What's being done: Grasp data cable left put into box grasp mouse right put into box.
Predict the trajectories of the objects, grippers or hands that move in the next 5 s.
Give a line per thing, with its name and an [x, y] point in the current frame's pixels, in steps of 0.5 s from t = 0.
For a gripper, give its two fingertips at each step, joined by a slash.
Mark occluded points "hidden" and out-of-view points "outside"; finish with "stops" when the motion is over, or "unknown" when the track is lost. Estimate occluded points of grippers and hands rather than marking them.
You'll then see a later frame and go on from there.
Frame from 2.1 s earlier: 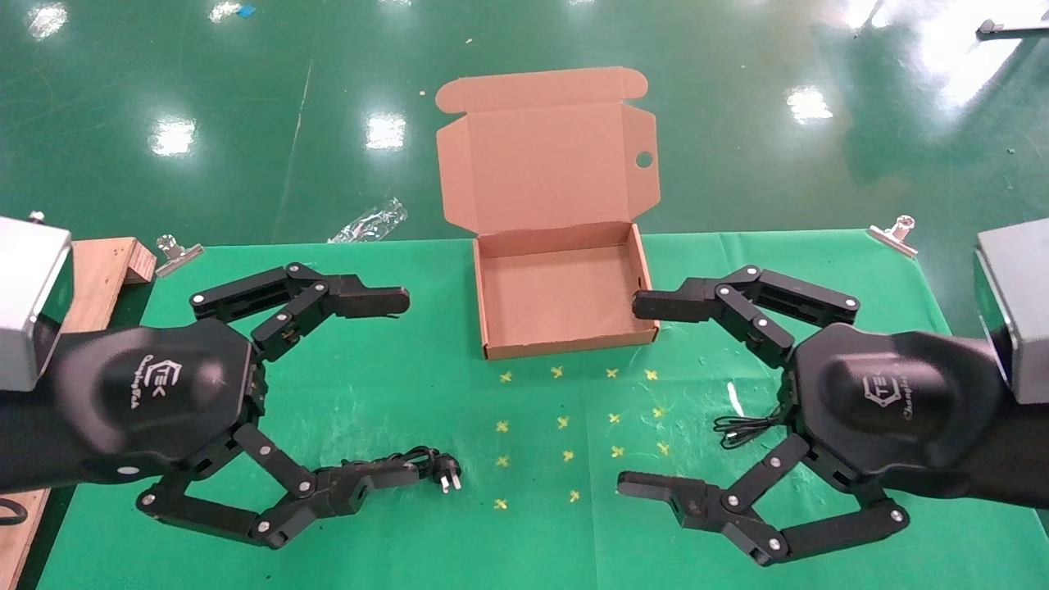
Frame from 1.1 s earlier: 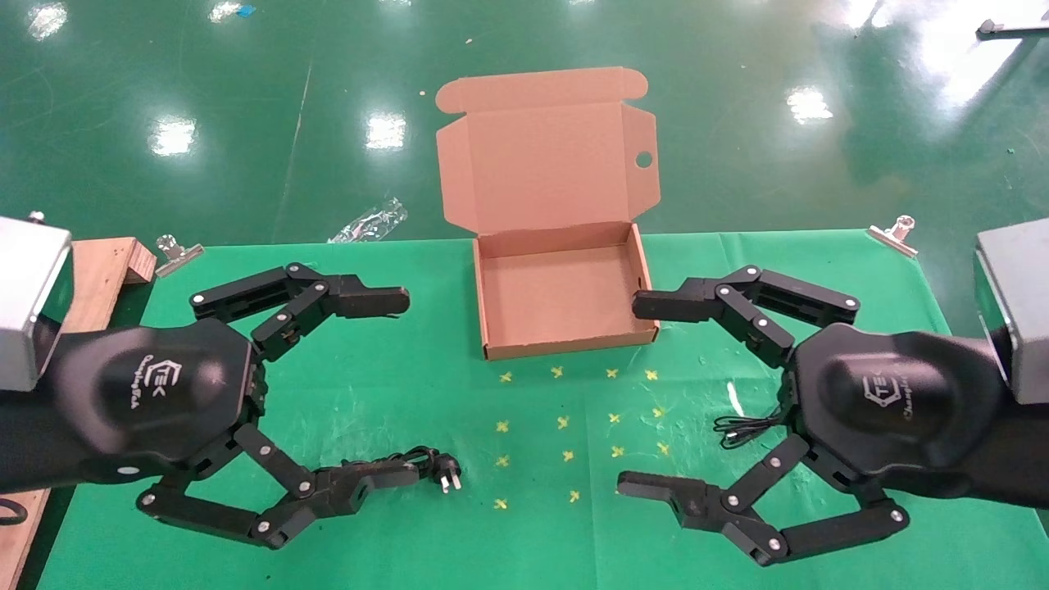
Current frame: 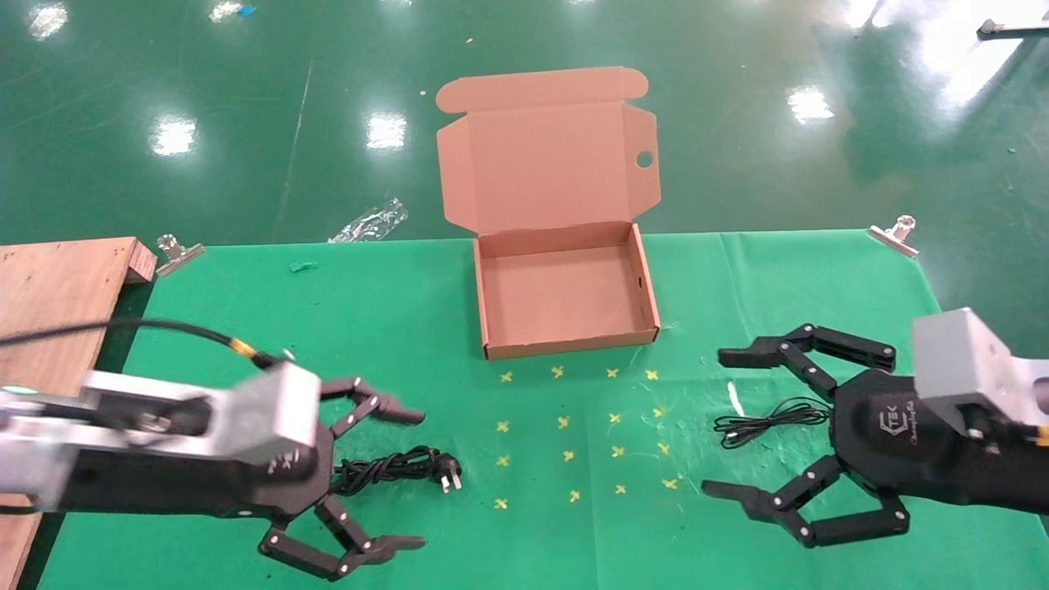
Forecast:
black bundled power cable: [388, 470] [388, 470] [388, 470] [388, 470] [388, 470] [388, 470] [388, 466] [384, 464] [413, 445] [495, 387] [577, 328]
black wired mouse: hidden hidden hidden hidden [888, 461] [888, 461] [888, 461] [890, 459] [878, 432] [842, 367] [807, 303]
robot's left gripper: [406, 535]/[411, 440] [371, 503]/[376, 434] [369, 508]/[374, 442] [369, 506]/[373, 440] [369, 506]/[373, 440] [370, 504]/[374, 442] [373, 497]/[376, 450] [376, 483]/[377, 464] [400, 434]/[400, 429] [539, 347]/[538, 343] [586, 329]/[586, 325]
robot's right gripper: [720, 463]/[731, 364] [738, 466]/[751, 379] [755, 487]/[767, 406] [785, 478]/[795, 409] [788, 451]/[800, 391] [789, 450]/[800, 392] [793, 431]/[805, 385] [799, 418]/[805, 396] [809, 351]/[811, 345] [831, 244]/[833, 241] [849, 187]/[851, 184]

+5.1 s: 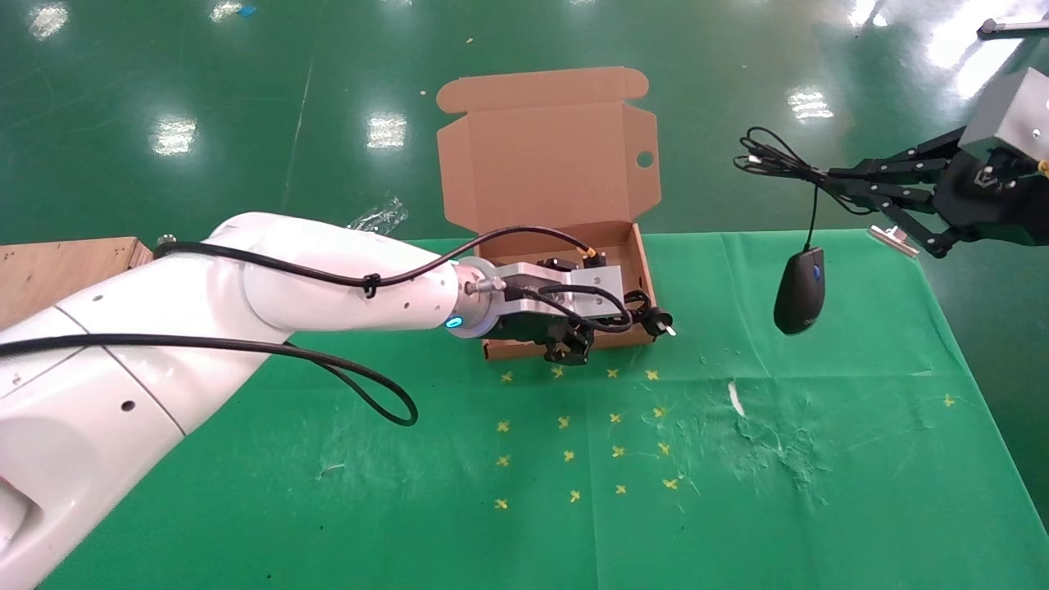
black bundled power cable: [593, 316] [582, 315] [571, 313] stops
black wired mouse: [800, 290] [740, 263] [681, 235] [556, 253] [567, 268] [583, 264] [598, 257] stops
robot's left gripper: [587, 328]/[587, 324] [577, 322]/[576, 305] [505, 285]/[494, 247] [473, 282]/[454, 230] [473, 282]/[453, 228] [473, 282]/[454, 228] [473, 282]/[454, 228] [473, 283]/[454, 229] [500, 307]/[477, 254] [521, 325]/[494, 269] [501, 336]/[475, 266]
robot's right gripper: [846, 184]/[848, 180] [826, 175]/[829, 171] [744, 166]/[745, 162] [588, 204]/[590, 200] [574, 249]/[575, 245] [574, 249]/[578, 237] [577, 255]/[591, 219] [592, 271]/[619, 209] [615, 311]/[643, 227] [645, 408]/[660, 289] [656, 453]/[664, 317]

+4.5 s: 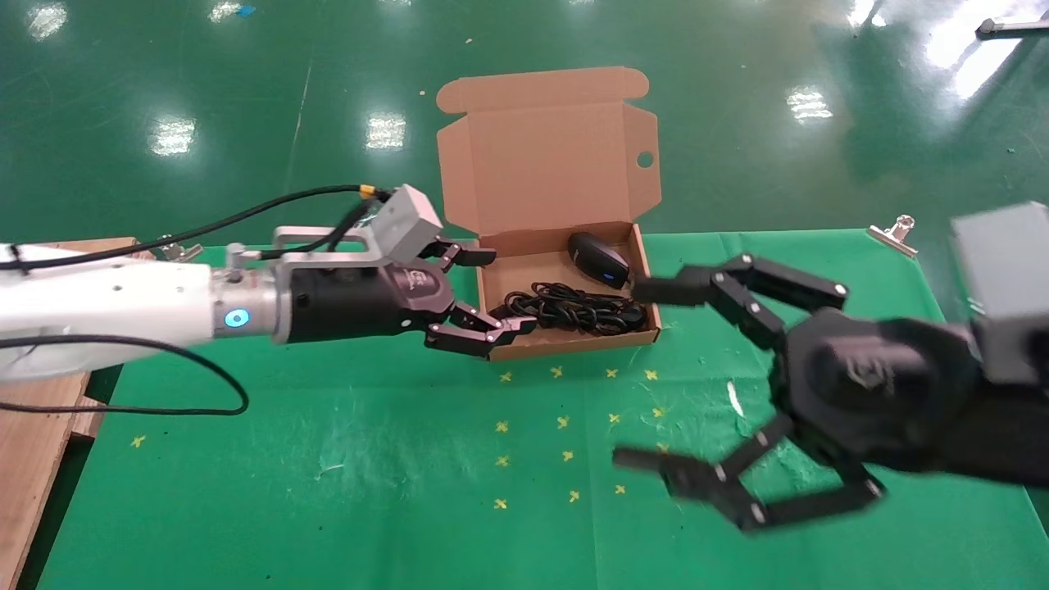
robot's left gripper: [521, 325]/[494, 269] [501, 336]/[475, 266] [440, 396]/[426, 290] [389, 483]/[389, 338] [396, 470]/[394, 331] [399, 464]/[396, 327] stops
robot's right gripper: [645, 408]/[660, 289] [656, 453]/[664, 317] stops

